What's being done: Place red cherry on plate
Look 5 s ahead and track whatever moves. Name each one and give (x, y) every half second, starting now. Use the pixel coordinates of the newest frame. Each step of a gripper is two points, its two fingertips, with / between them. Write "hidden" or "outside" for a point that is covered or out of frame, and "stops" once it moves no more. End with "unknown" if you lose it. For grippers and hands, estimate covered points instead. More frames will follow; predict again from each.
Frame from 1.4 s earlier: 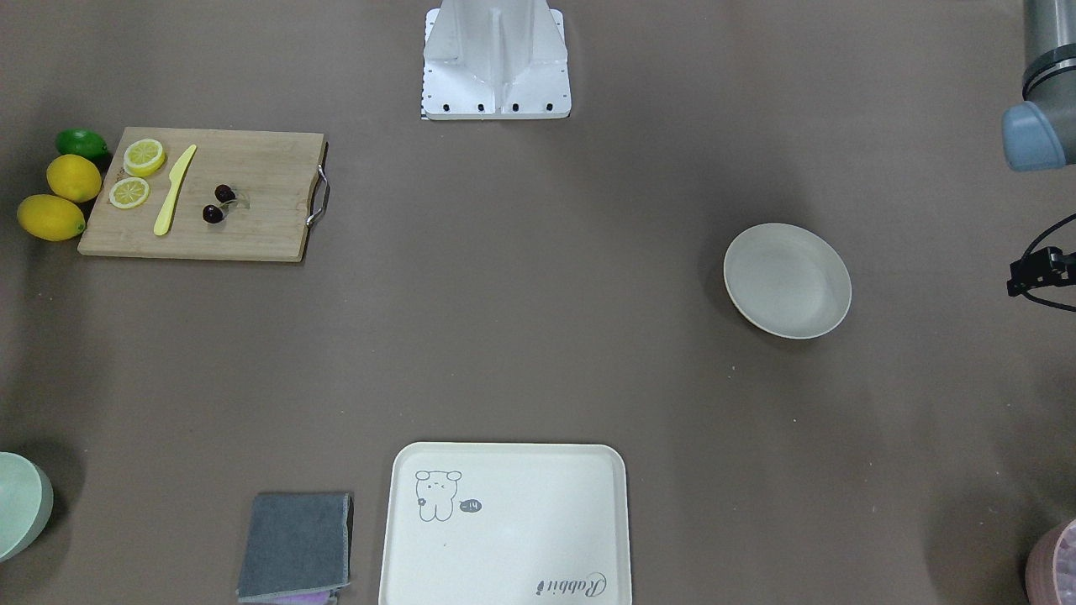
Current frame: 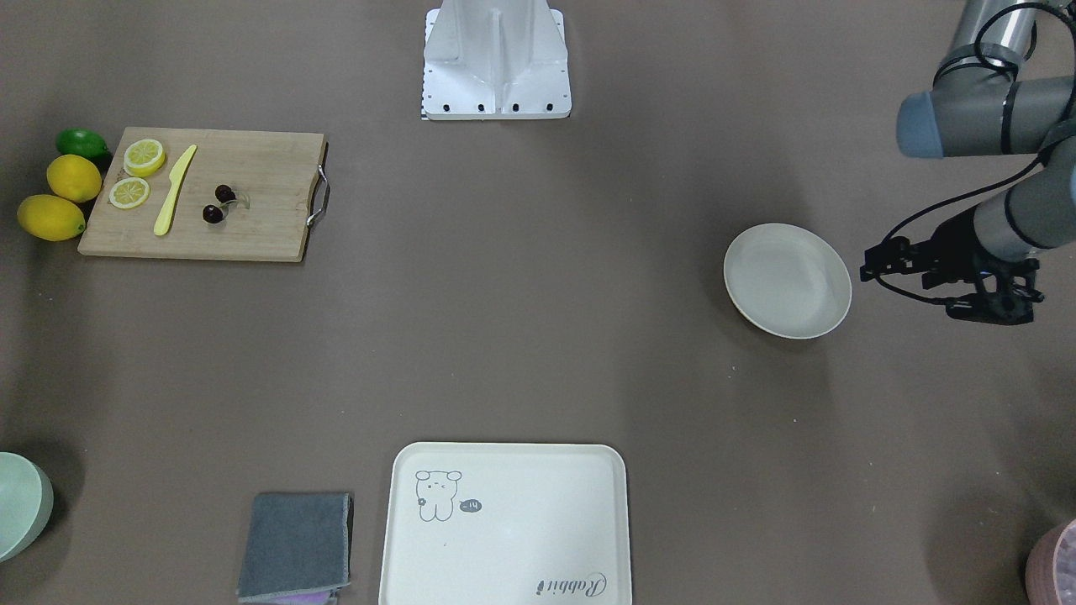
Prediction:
round white plate: (787, 281) (787, 281) (787, 281) (784, 282) (764, 293) (743, 304) (667, 299) (556, 275) (522, 273) (499, 276) (489, 277)
robot's left gripper: (924, 283)/(866, 275) (876, 287)/(824, 279) (872, 289)/(825, 282) (854, 286)/(833, 284) (839, 286)/(837, 286) (821, 290)/(819, 290) (752, 291)/(750, 291) (617, 249)/(615, 249) (569, 241)/(567, 242) (550, 245)/(546, 246) (622, 236)/(581, 247)

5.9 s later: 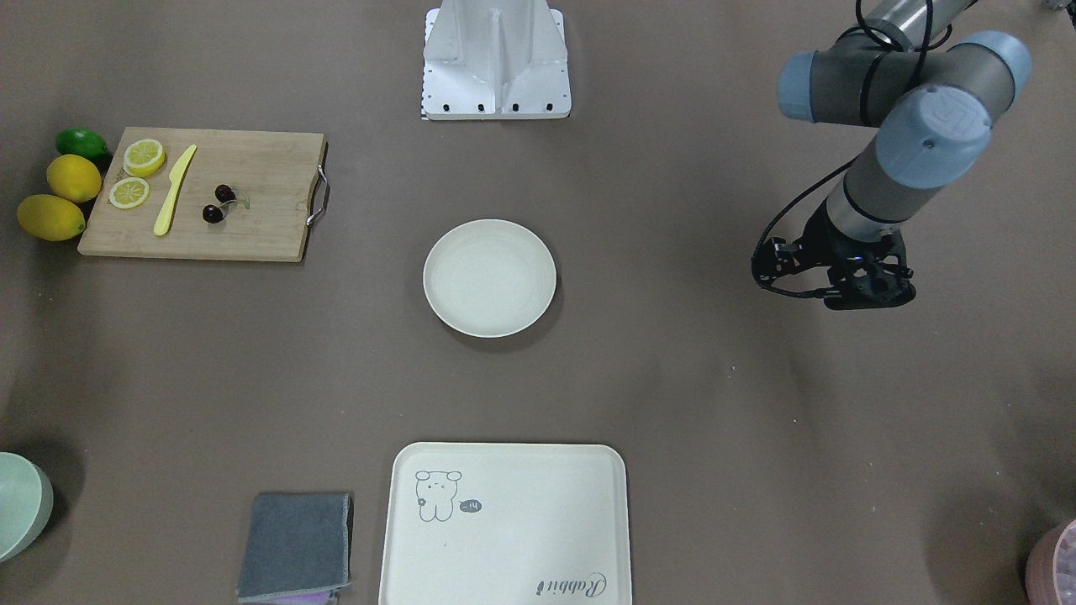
robot's left gripper: (828, 279)/(766, 282) (962, 294)/(895, 289) (1054, 300)/(988, 291) outside/(1032, 278) outside/(1037, 278) outside/(1036, 280) outside/(1032, 281) stops
robot's right gripper: outside outside outside outside (106, 264)/(36, 265) (201, 223)/(138, 218) (208, 197)/(150, 193) (223, 188)/(168, 185) (240, 191)/(186, 189) (247, 201)/(195, 199) (245, 206)/(225, 204)

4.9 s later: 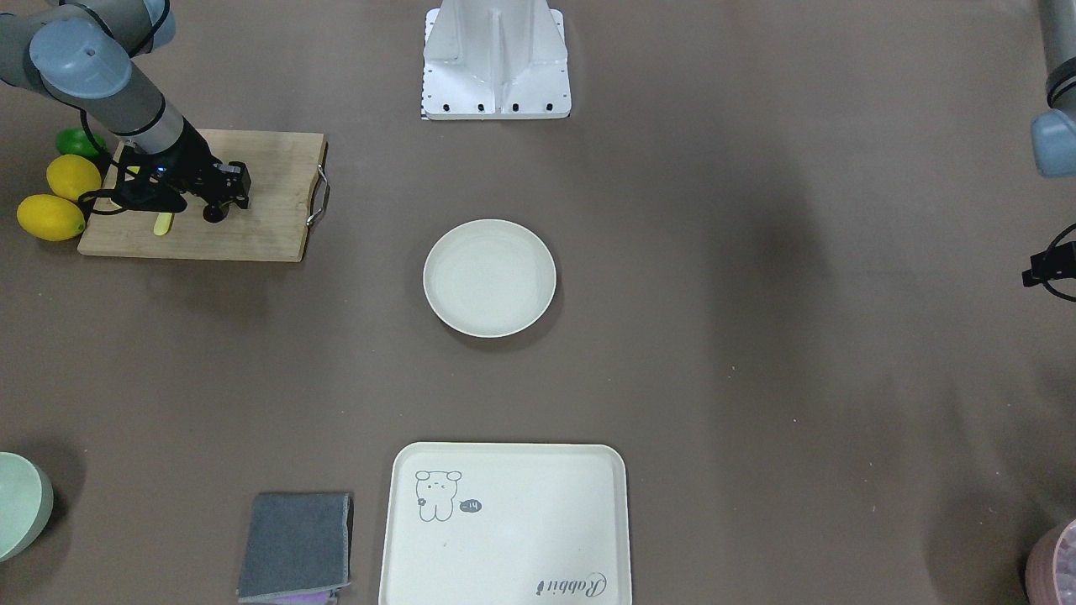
pair of dark red cherries: (222, 203) (257, 212) (292, 221) (360, 225) (441, 227) (466, 239) (484, 247) stops
robot's left gripper: outside/(1028, 281) outside/(1028, 280) outside/(1028, 280) outside/(1028, 280) outside/(1028, 280) outside/(1028, 279) outside/(1028, 279) outside/(1028, 280) outside/(1028, 280) outside/(1028, 280) outside/(1053, 277)
robot's right gripper: (250, 205)/(217, 203) (247, 205)/(235, 204) (295, 219)/(282, 217) (361, 220)/(349, 217) (450, 225)/(438, 222) (488, 251)/(467, 244) (476, 258)/(425, 241) (323, 262)/(261, 248) (163, 268)/(91, 265) outside outside

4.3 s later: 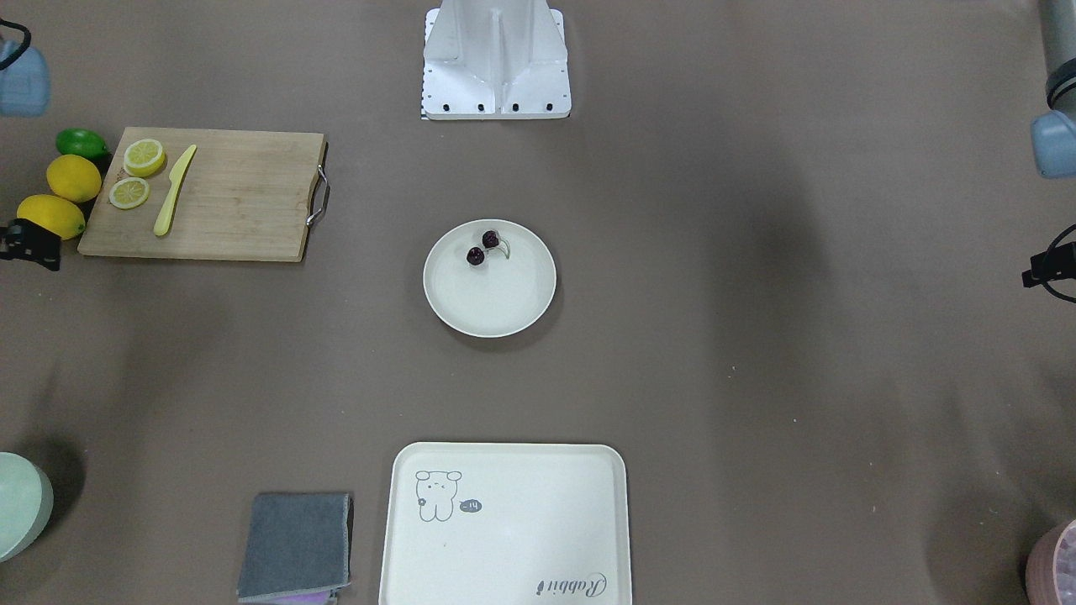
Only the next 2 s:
robot's left gripper: outside/(1028, 281) outside/(1038, 278) outside/(1069, 275) stops
robot's right gripper: (55, 263)/outside outside outside outside outside

